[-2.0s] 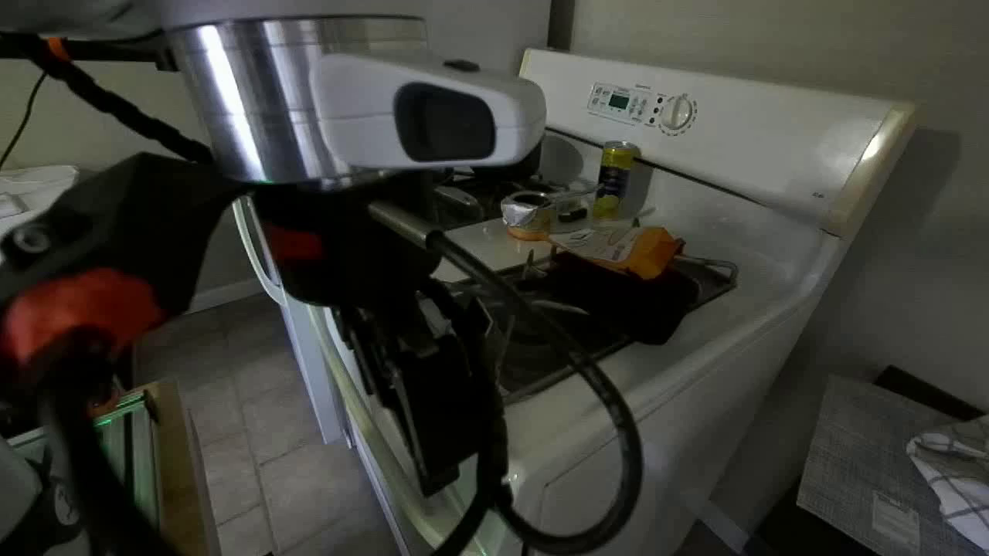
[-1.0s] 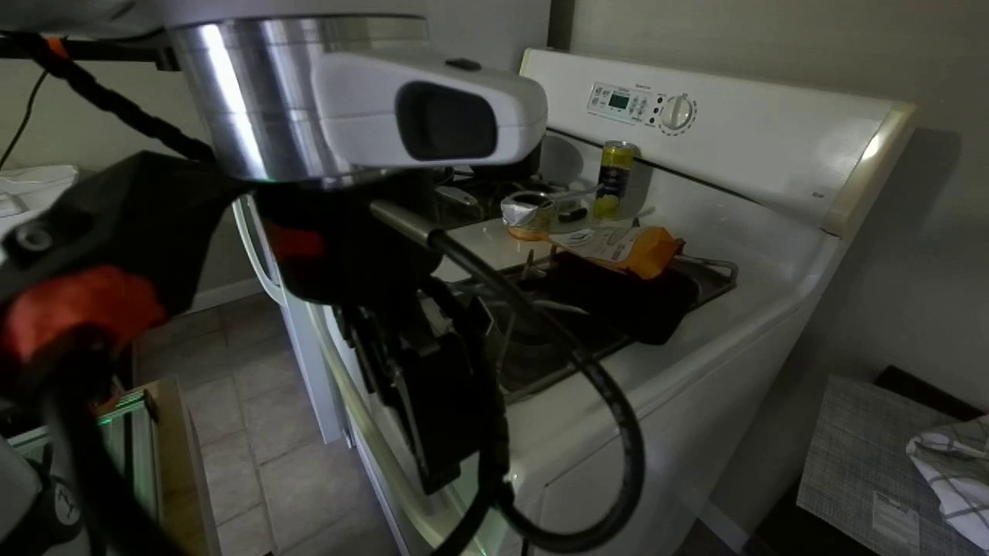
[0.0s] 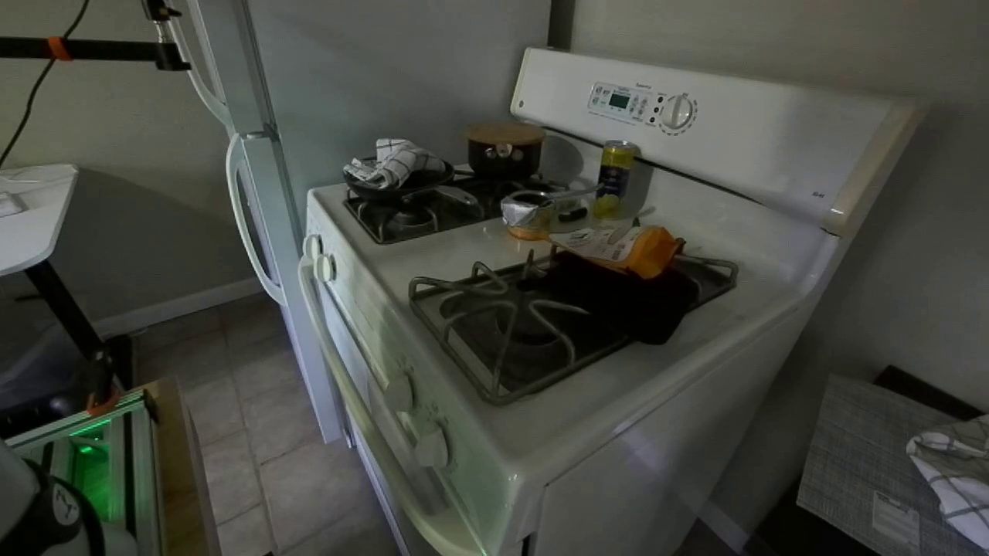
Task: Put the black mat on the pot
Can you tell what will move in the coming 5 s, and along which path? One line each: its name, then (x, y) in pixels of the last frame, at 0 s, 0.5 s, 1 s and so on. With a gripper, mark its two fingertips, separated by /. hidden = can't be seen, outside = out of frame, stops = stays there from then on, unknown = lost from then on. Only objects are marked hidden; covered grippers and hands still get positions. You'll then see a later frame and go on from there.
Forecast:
gripper: outside outside/(399, 11) outside/(421, 34) (628, 147)/(530, 134) (667, 203)/(572, 179) (663, 292)/(578, 239) (673, 311)/(593, 255) (679, 337)/(612, 282) (684, 340)/(628, 291) (685, 344)/(633, 297) (656, 339)/(624, 306)

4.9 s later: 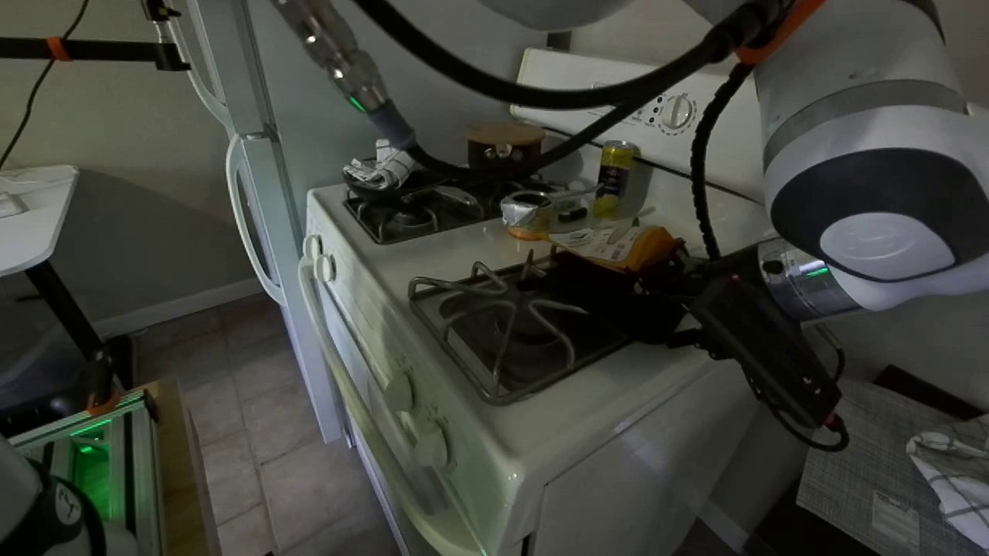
black mat: (620, 293) (615, 283) (623, 258) (656, 178) (623, 96) (603, 43) (561, 22) (505, 8) (518, 14) (500, 33) (475, 53)
orange and white pouch: (620, 247) (613, 243) (610, 234) (586, 250) stops
gripper: (666, 344)/(627, 304) (648, 317)/(637, 305) (658, 253)/(654, 248) (692, 133)/(687, 129) outside outside outside outside outside (501, 1)/outside (468, 24)/(466, 21)

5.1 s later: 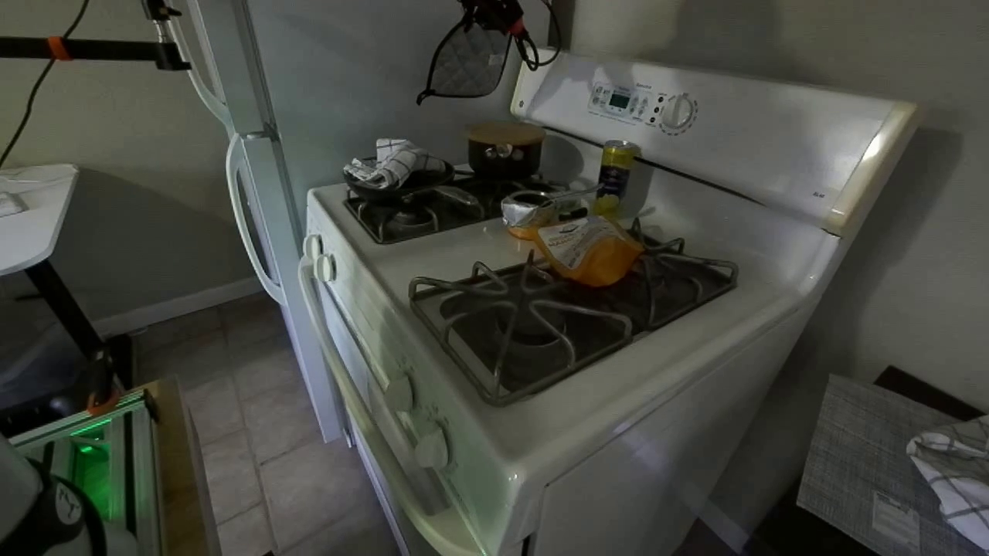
black mat: (468, 59) (475, 70) (488, 80) (488, 86) (487, 90) (485, 98) (490, 110) (493, 120) (498, 122) (506, 125) (510, 127)
gripper: (467, 32)/(465, 29) (476, 46)/(473, 44) (491, 56)/(489, 54) (491, 63)/(489, 60) (491, 65)/(488, 63) (499, 79)/(497, 77) (516, 101)/(513, 99) (526, 116)/(523, 115) (532, 122)/(529, 121) (538, 131)/(528, 127) (543, 133)/(509, 121)

